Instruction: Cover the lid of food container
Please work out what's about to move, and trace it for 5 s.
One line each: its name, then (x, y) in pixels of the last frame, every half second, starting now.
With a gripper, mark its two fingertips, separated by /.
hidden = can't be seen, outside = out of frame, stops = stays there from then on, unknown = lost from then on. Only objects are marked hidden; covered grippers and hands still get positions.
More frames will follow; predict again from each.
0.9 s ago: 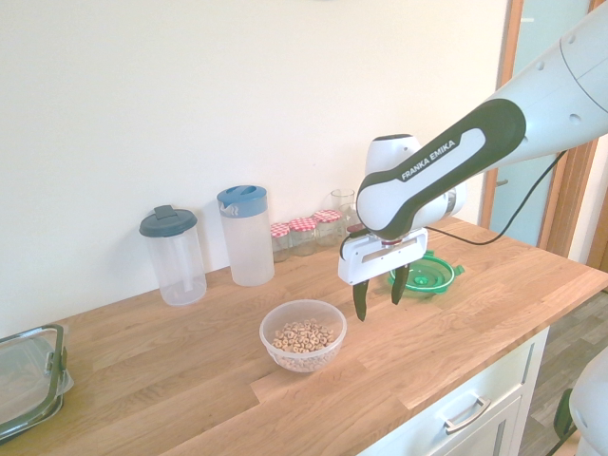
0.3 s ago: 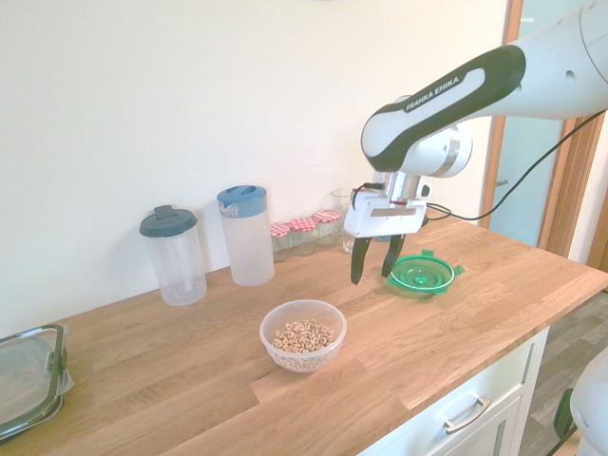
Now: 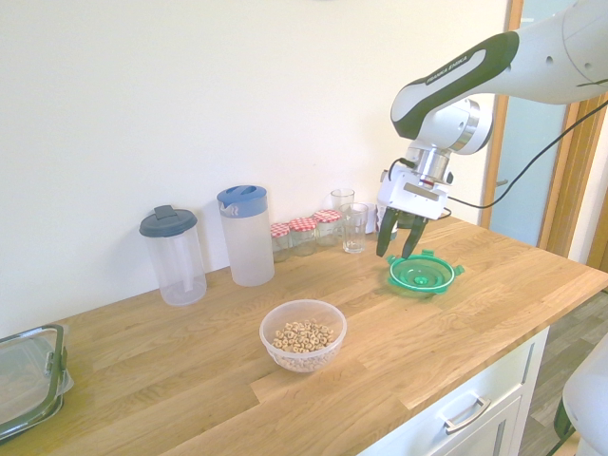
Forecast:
green container lid: (422, 274) (422, 274) (422, 274) (421, 274) (420, 274) (420, 275) (419, 276) (419, 253) (419, 220) (416, 203) (391, 201)
robot gripper: (380, 256)/(405, 258) (419, 249)/(439, 259) (437, 244)/(454, 255) (433, 253)/(450, 260) (429, 261)/(446, 266) (426, 269)/(442, 272) (431, 277)/(438, 276) (432, 252)/(437, 250) (431, 215)/(437, 212) (425, 191)/(429, 186) (398, 184)/(401, 178)

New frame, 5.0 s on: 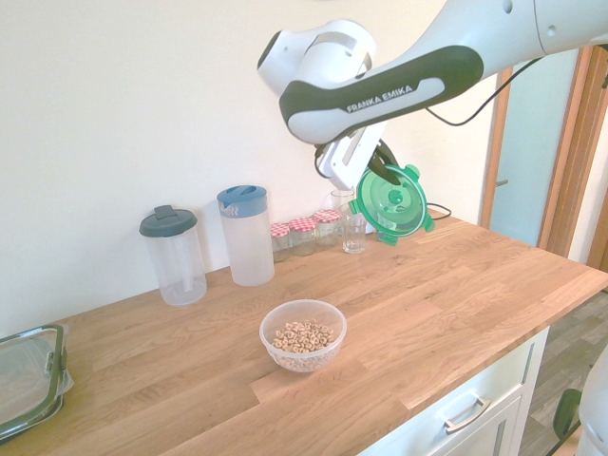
green container lid: (391, 201) (382, 211) (339, 241) (318, 266) (322, 282) (316, 285) (313, 292) (309, 300) (305, 308) (302, 316) (297, 325)
clear plastic bowl of cereal: (303, 335) (303, 335) (303, 335) (303, 335) (303, 335) (303, 336) (301, 338) (298, 341) (295, 345) stops
robot gripper: (398, 184)/(401, 178) (386, 194)/(388, 187) (338, 227)/(341, 218) (310, 257)/(314, 247) (312, 270)/(316, 261) (307, 274)/(310, 265) (302, 282)/(306, 273) (297, 290)/(301, 280) (291, 304)/(296, 288) (283, 324)/(288, 290) (263, 345)/(267, 294)

